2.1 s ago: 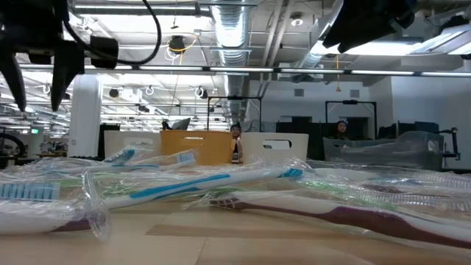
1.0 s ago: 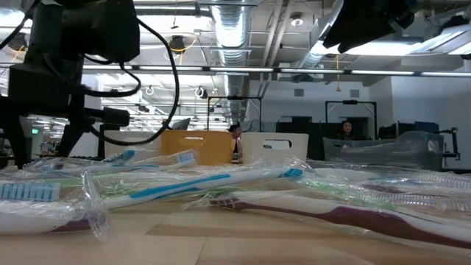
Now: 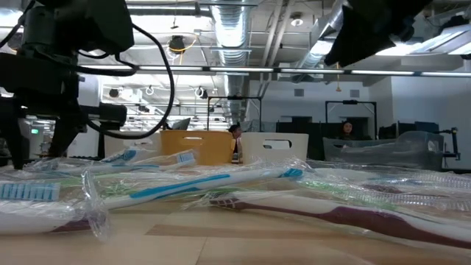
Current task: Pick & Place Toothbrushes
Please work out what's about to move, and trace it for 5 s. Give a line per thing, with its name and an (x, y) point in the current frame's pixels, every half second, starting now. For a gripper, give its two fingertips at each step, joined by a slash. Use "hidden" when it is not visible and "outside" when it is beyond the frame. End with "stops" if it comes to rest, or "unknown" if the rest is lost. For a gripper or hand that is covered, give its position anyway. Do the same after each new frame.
wrapped blue and white toothbrush: (46, 172) (58, 168) (75, 121) (90, 101) (83, 71) (117, 54) (163, 41) (206, 28) (222, 16) (224, 8) (226, 3)
robot's left gripper: (42, 184)/(23, 185) (51, 176)/(46, 176) (87, 130)/(83, 131) (99, 111)/(97, 112) (95, 95)/(93, 96) (105, 0)/(103, 1) (165, 9)/(164, 9) (213, 14)/(212, 14) outside outside outside
robot's right gripper: (326, 65)/(339, 66) (325, 69)/(339, 70) (325, 69)/(339, 70) (325, 69)/(339, 70) (324, 68)/(338, 70) (316, 62)/(330, 65) (307, 54)/(319, 60) (291, 10)/(297, 22) outside outside outside

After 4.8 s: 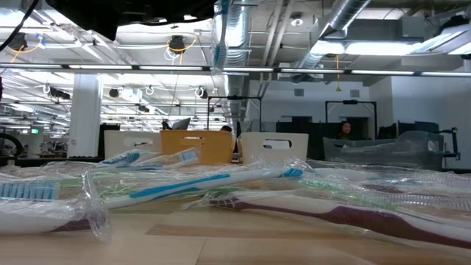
wrapped blue and white toothbrush: (226, 3) (227, 2) (228, 2) (229, 2) (228, 4) (233, 8) (263, 19) (295, 33) (281, 53) (280, 88) (278, 119)
robot's left gripper: outside outside outside outside outside outside outside (222, 75)/(214, 74) (182, 51)/(172, 45) (165, 67)/(155, 59) (145, 101)/(135, 94)
robot's right gripper: outside outside outside outside outside outside outside (264, 18)/(264, 18) (257, 51)/(257, 52) (251, 100)/(251, 100) (252, 120)/(253, 120)

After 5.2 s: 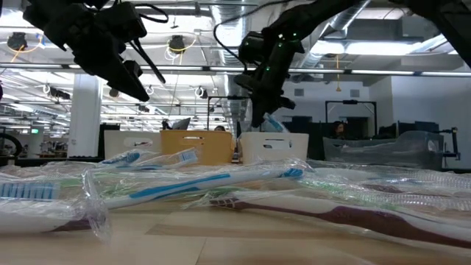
wrapped blue and white toothbrush: (276, 126) (273, 140) (273, 152) hidden hidden hidden hidden hidden hidden hidden hidden
robot's left gripper: (146, 100)/(136, 92) (146, 99)/(137, 91) (147, 98)/(137, 91) (148, 98)/(137, 90) (147, 98)/(137, 91) (147, 98)/(137, 90) (148, 97)/(137, 90) (135, 109)/(113, 107) (118, 135)/(92, 135) (112, 143)/(84, 143) (119, 152)/(92, 154)
robot's right gripper: (254, 127)/(254, 127) (253, 144)/(255, 145) (248, 140)/(259, 143) (252, 103)/(266, 109) (274, 68)/(285, 76) (296, 10)/(304, 19) (356, 23)/(364, 25) (328, 36)/(339, 32) (320, 34)/(330, 30) (319, 35)/(330, 31) (316, 38)/(327, 34)

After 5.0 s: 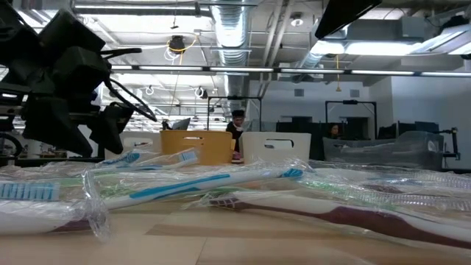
wrapped blue and white toothbrush: (100, 163) (100, 163) (111, 152) (123, 141) (134, 82) (141, 29) (141, 11) (149, 9) (155, 7) (164, 3) (176, 2)
robot's left gripper: (119, 152)/(92, 154) (121, 164)/(93, 167) (111, 169)/(103, 170) (120, 150)/(118, 150) (135, 90)/(133, 90) (139, 20)/(137, 18) (147, 26)/(145, 25) (155, 16)/(153, 15) (155, 16)/(153, 15) outside (193, 0)/outside
robot's right gripper: (316, 38)/(327, 34) (316, 38)/(327, 34) (315, 37)/(327, 34) (304, 31)/(319, 31) (288, 27)/(306, 31) (274, 57)/(290, 53) (332, 31)/(345, 27) (363, 47)/(376, 54) (345, 29)/(338, 38) (269, 0)/(266, 17) outside

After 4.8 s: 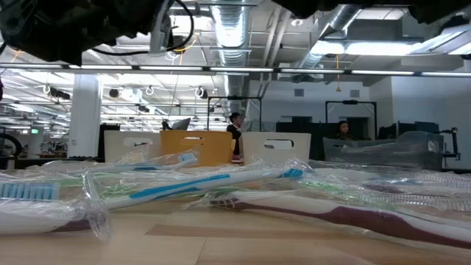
wrapped blue and white toothbrush: (170, 1) (184, 3) (198, 5) (204, 5) (205, 4) (205, 4) (206, 5) (206, 7) (212, 14) (240, 24) (273, 46)
robot's left gripper: outside outside (213, 2)/(211, 1) (213, 2)/(211, 1) outside outside (215, 2)/(214, 0) (216, 3)/(215, 1) (217, 6)/(212, 1) (220, 22)/(209, 10) (219, 55)/(210, 45)
robot's right gripper: outside outside outside outside outside outside outside outside outside (248, 8)/(249, 9) (266, 31)/(267, 32)

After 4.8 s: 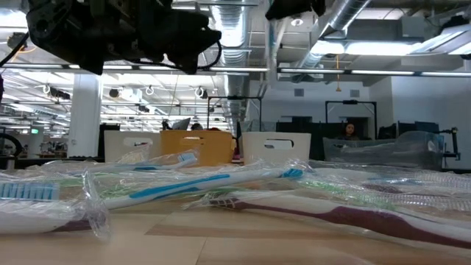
wrapped blue and white toothbrush: (272, 28) (276, 73) (280, 118) (278, 122) (275, 125) hidden hidden hidden hidden hidden hidden
robot's left gripper: (220, 37)/(208, 25) (215, 83)/(207, 73) (210, 99)/(203, 92) (211, 96)/(204, 90) (212, 92)/(206, 86) (213, 91)/(206, 86) (212, 94)/(205, 89) (208, 101)/(202, 95) (206, 103)/(197, 99) (177, 106)/(163, 97) (135, 102)/(102, 93)
robot's right gripper: (268, 19)/(269, 20) (263, 72)/(264, 72) (270, 113)/(270, 113) (270, 116)/(271, 116) (269, 124)/(270, 125) (263, 127)/(272, 131) (275, 106)/(286, 112) (278, 43)/(284, 53) outside (323, 1)/(320, 8) outside

